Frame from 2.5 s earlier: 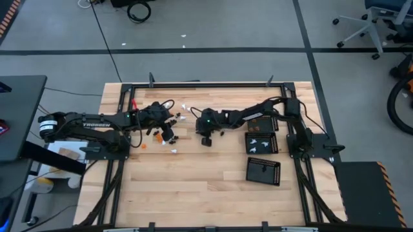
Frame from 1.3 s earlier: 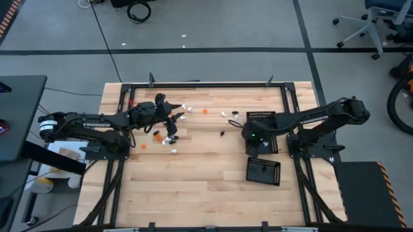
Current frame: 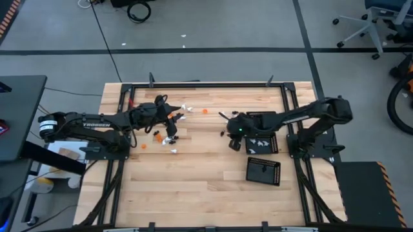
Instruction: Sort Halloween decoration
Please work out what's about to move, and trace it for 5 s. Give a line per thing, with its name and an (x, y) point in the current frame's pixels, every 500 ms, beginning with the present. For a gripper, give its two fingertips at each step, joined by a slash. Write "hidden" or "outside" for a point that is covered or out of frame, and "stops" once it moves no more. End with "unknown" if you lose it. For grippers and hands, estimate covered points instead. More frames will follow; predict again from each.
black Halloween figure: (222, 133) hidden hidden hidden hidden hidden hidden hidden (264, 168) stops
robot's left gripper: (181, 108)/(183, 114) (180, 112)/(182, 118) (180, 114)/(182, 120) (180, 114)/(182, 120) (180, 114)/(182, 120) (183, 110)/(185, 116) (185, 104)/(187, 111) (185, 103)/(187, 110) (183, 110)/(185, 116) (180, 120)/(182, 126) (180, 124)/(182, 130)
robot's right gripper: (227, 135)/(228, 131) (221, 135)/(223, 127) (223, 139)/(224, 132) (229, 138)/(229, 134) (226, 139)/(226, 139) (234, 161)/(233, 159) (254, 171)/(255, 169) (256, 173)/(258, 168) (233, 143)/(234, 138) (228, 129)/(229, 122) (228, 127)/(229, 121)

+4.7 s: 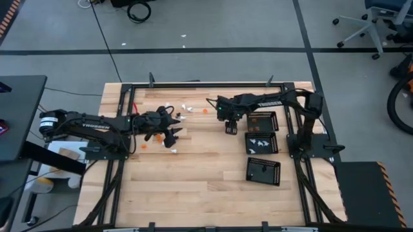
robot's right gripper: (227, 126)/(228, 118) (228, 127)/(229, 123) (228, 127)/(228, 125) (234, 132)/(234, 130) (253, 142)/(253, 139) (256, 141)/(257, 137) (235, 126)/(236, 122) (232, 114)/(234, 108) (233, 117)/(234, 112) (231, 117)/(232, 116) (235, 153)/(235, 152)

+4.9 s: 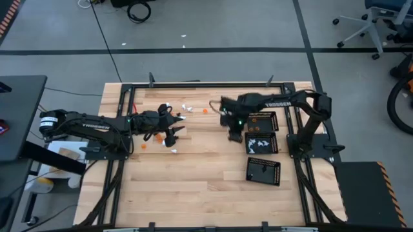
robot's right gripper: (230, 143)/(230, 142) (251, 168)/(251, 167) (252, 163)/(252, 159) (218, 128)/(218, 124) (199, 116)/(200, 111) (200, 110)/(203, 104) (201, 110)/(204, 104) (203, 112)/(206, 107) (207, 125)/(208, 119) (201, 122)/(204, 117) (201, 121)/(205, 117)

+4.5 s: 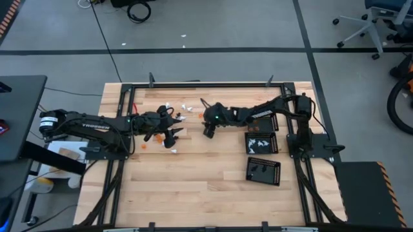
robot's right gripper: (201, 122)/(204, 117) (201, 121)/(205, 117) (198, 117)/(202, 111) (193, 118)/(198, 112) (194, 122)/(196, 117) (194, 123)/(196, 119) (198, 127)/(199, 123) (218, 132)/(218, 128) (246, 124)/(248, 120) (250, 123)/(253, 118) (230, 116)/(233, 112)

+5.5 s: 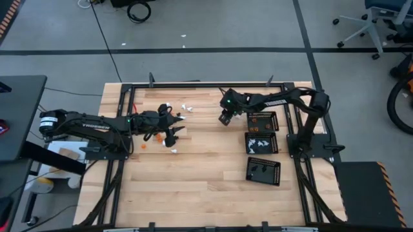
robot's left gripper: (183, 120)/(185, 127) (183, 120)/(185, 127) (183, 120)/(184, 127) (183, 120)/(184, 127) (183, 120)/(185, 127) (183, 120)/(185, 127) (183, 121)/(184, 127) (181, 131)/(183, 137) (175, 137)/(176, 143) (175, 133)/(177, 139) (176, 137)/(176, 139)
robot's right gripper: (222, 113)/(225, 109) (220, 117)/(223, 113) (220, 118)/(222, 116) (222, 120)/(223, 118) (240, 134)/(241, 131) (256, 142)/(258, 139) (229, 131)/(231, 127) (208, 126)/(210, 121) (206, 131)/(207, 127) stops

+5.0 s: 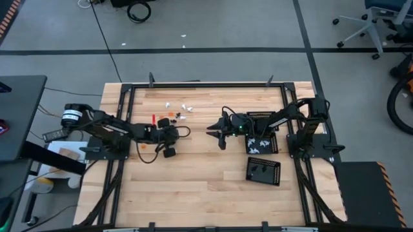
black Halloween figure: (177, 137) (188, 136) (203, 136) (231, 144) (252, 156) (257, 168) (261, 173) stops
robot's left gripper: (176, 137)/(176, 139) (182, 137)/(183, 137) (203, 135)/(203, 136) (234, 146)/(234, 146) (255, 159)/(254, 160) (258, 167)/(256, 172) (247, 155)/(245, 162) (205, 136)/(205, 143) (175, 139)/(175, 145) stops
robot's right gripper: (206, 133)/(207, 129) (212, 128)/(213, 123) (226, 111)/(228, 106) (246, 95)/(249, 91) (250, 94)/(253, 90) (250, 95)/(253, 91) (249, 97)/(252, 93) (237, 105)/(240, 101) (225, 113)/(227, 109) stops

